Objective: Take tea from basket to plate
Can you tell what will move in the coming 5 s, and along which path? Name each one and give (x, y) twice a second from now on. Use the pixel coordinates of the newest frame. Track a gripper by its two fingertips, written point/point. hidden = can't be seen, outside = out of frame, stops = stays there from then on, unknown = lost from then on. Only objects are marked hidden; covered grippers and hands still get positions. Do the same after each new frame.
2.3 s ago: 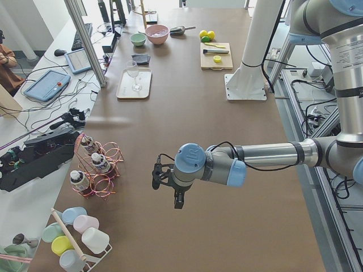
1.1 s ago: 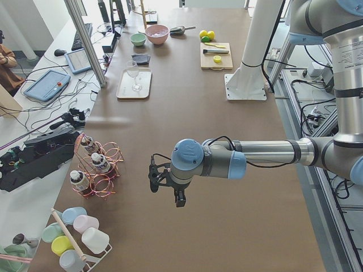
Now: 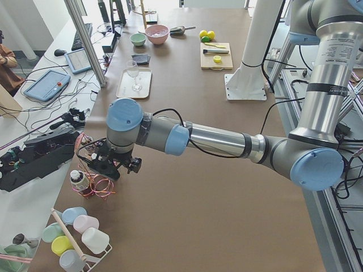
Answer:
robot's left gripper: (128, 172)/(106, 161) (104, 168)/(80, 159) (94, 159)/(69, 151) (90, 149)/(67, 141) (89, 149)/(66, 141) (90, 150)/(68, 143) (91, 150)/(70, 142) (88, 150)/(67, 142) (87, 150)/(68, 143) (80, 146)/(73, 144) (76, 142)/(71, 140)
robot's right gripper: (182, 4)/outside (178, 2)/outside (174, 4)/(172, 1) (170, 12)/(164, 9) (167, 16)/(158, 13) (163, 19)/(153, 16) (169, 30)/(158, 28) (180, 38)/(169, 38) (184, 37)/(171, 37) (185, 40)/(172, 40) (187, 42)/(174, 42)

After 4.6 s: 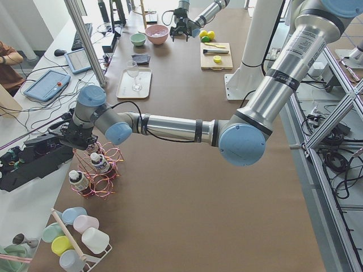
copper wire basket: (98, 168) (100, 160) (115, 144) (136, 123) (156, 104) (163, 92) (169, 82) (175, 78) (182, 73) (183, 72) (180, 72)
tea bottle with white cap: (91, 146) (91, 138) (105, 124) (127, 106) (147, 89) (155, 79) (163, 70) (169, 67) (175, 63) (178, 62) (179, 61)
tea bottle with white cap: (103, 165) (106, 157) (121, 141) (143, 121) (162, 102) (168, 90) (175, 81) (181, 76) (187, 72) stops
tea bottle with white cap: (81, 183) (82, 174) (98, 157) (122, 136) (143, 115) (151, 102) (158, 91) (165, 87) (172, 83) (173, 80) (170, 79)
robot's left gripper: (78, 146)/(73, 144) (77, 137)/(72, 135) (103, 116)/(98, 114) (130, 94)/(125, 93) (148, 75)/(144, 74) (157, 65)/(153, 64) (164, 54)/(161, 52) (171, 47)/(168, 46) (176, 47)/(173, 46) (176, 48)/(173, 47) (179, 50)/(176, 49)

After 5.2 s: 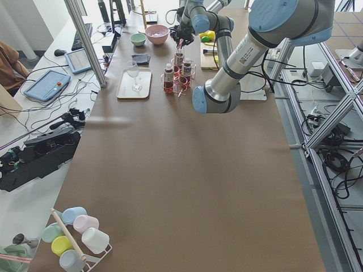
tea bottle with white cap: (179, 61) (178, 62) (178, 63) (178, 63) (178, 62) (178, 62) (178, 61) (177, 61) (177, 60) (177, 59) (172, 52)
robot's right gripper: (189, 38)/(177, 39) (189, 38)/(177, 39) (189, 38)/(176, 39) (186, 39)/(174, 40) (181, 43)/(169, 42) (181, 49)/(169, 47) (182, 51)/(170, 50) (180, 52)/(170, 50) (176, 52)/(171, 51) (176, 50)/(171, 49) (175, 42)/(170, 42)

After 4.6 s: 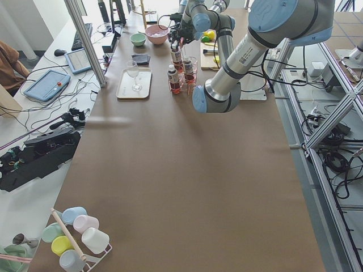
copper wire basket: (183, 69) (183, 69) (183, 68) (183, 68) (178, 73) (174, 78) (165, 90) (149, 108) (130, 128) (111, 148) (107, 160)
tea bottle with white cap: (177, 58) (170, 50) (163, 41) (156, 33) (149, 44) (141, 56) (139, 61) (139, 62) stops
tea bottle with white cap: (188, 70) (189, 69) (189, 69) (189, 69) (184, 73) (180, 78) (171, 89) (155, 106) (136, 125) (118, 145) (115, 157)
tea bottle with white cap: (174, 79) (174, 79) (174, 78) (174, 78) (169, 83) (164, 88) (154, 100) (136, 119) (115, 141) (95, 162) (92, 175)
robot's left gripper: (181, 48)/(178, 47) (181, 48)/(178, 47) (181, 48)/(178, 46) (181, 47)/(178, 46) (179, 46)/(176, 44) (172, 54)/(168, 53) (160, 66)/(156, 64) (144, 80)/(139, 78) (124, 98)/(119, 97) (98, 124)/(93, 123) (85, 147)/(79, 146)
robot's right gripper: (175, 48)/(171, 48) (174, 38)/(169, 38) (166, 20)/(161, 20) (153, 19)/(149, 18) (145, 33)/(140, 31) (140, 46)/(136, 43) (138, 52)/(134, 49) (136, 51)/(133, 48) (136, 51)/(133, 49) (137, 53)/(134, 50) (139, 53)/(133, 49)

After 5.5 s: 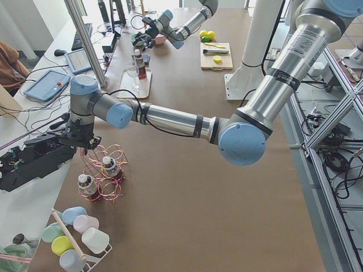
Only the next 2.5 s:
robot's left gripper: (85, 154)/(77, 152) (90, 150)/(67, 145) (107, 149)/(86, 141) (134, 162)/(119, 147) (152, 180)/(147, 160) (164, 189)/(166, 168)
robot's right gripper: (141, 50)/(132, 44) (140, 41)/(131, 37) (148, 35)/(139, 34) (159, 33)/(155, 33) (175, 25)/(173, 21) (181, 12)/(181, 7)

